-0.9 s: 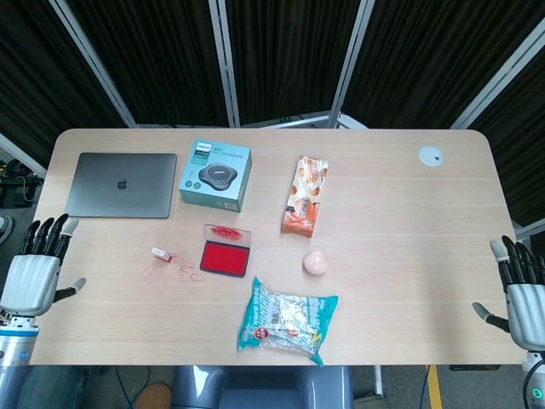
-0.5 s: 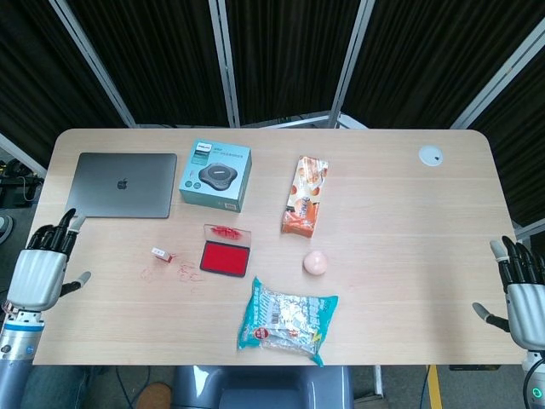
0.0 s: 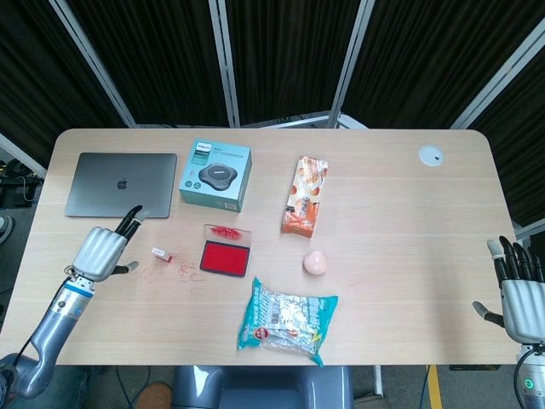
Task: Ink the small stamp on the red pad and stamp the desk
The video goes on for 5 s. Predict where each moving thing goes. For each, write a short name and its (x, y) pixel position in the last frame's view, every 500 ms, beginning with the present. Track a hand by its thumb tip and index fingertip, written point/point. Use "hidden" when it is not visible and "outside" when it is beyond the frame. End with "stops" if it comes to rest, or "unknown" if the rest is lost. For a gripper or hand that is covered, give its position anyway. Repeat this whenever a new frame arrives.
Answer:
small white stamp with red tip: (162, 255) (162, 255) (162, 255) (162, 255) (162, 255) (162, 255) (168, 255) (197, 260) (211, 258) stops
left robot hand: (137, 263)/(147, 211) (153, 270)/(168, 237) (157, 265)/(170, 244) (156, 260)/(167, 247) (157, 259)/(166, 249) (158, 259)/(166, 249) (165, 258)/(172, 249) (195, 265)/(201, 253) (211, 263)/(217, 250) stops
right robot hand: (474, 302)/(490, 241) (476, 302)/(492, 240) (477, 302)/(493, 241) (477, 302)/(493, 241) (477, 302)/(493, 241) (477, 302)/(493, 241) (477, 302)/(493, 241) (479, 301)/(496, 239) (482, 300)/(501, 238) stops

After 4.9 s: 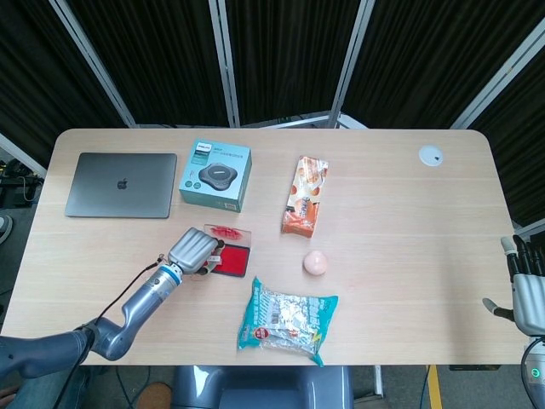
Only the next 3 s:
small white stamp with red tip: (212, 259) (212, 260) (205, 257) (183, 250) (172, 256) (176, 260) (179, 262)
left robot hand: (214, 264)/(220, 251) (214, 265)/(220, 252) (207, 262)/(213, 249) (183, 255)/(189, 243) (172, 262)/(177, 250) (174, 266)/(181, 252) (172, 268)/(184, 245)

